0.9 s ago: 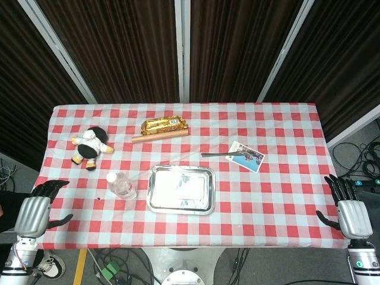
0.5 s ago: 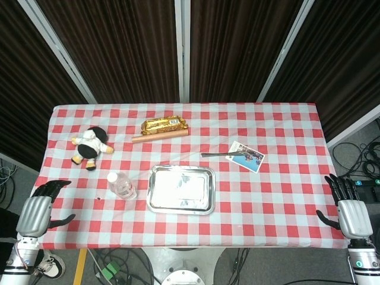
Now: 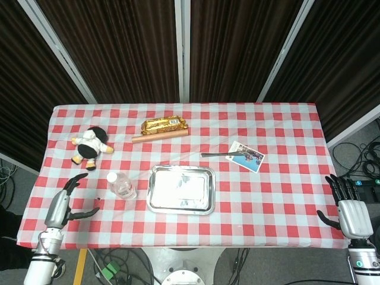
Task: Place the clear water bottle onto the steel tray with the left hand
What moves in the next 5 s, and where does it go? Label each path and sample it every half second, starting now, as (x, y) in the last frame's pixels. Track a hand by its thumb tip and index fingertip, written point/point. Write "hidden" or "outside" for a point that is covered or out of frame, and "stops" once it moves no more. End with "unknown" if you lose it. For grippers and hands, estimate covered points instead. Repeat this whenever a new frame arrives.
clear water bottle: (122, 186) (122, 186) (127, 182) (120, 188) (118, 159) (123, 151) (125, 166) (122, 158) (121, 152) (137, 164) (165, 180)
left robot hand: (99, 208)/(88, 174) (128, 202)/(117, 167) (138, 195)/(131, 166) (133, 190)/(126, 179) (134, 163)/(127, 150) (137, 154)/(131, 141) (137, 168)/(132, 156) (134, 160)/(129, 148) (134, 154)/(128, 142) (150, 166)/(145, 153) (178, 184)/(176, 170)

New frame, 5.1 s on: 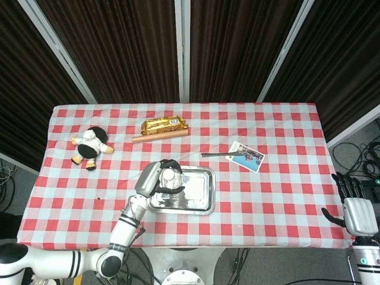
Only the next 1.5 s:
left robot hand: (184, 187)/(182, 173) (184, 193)/(182, 179) (186, 197)/(186, 167) (179, 179)/(176, 140)

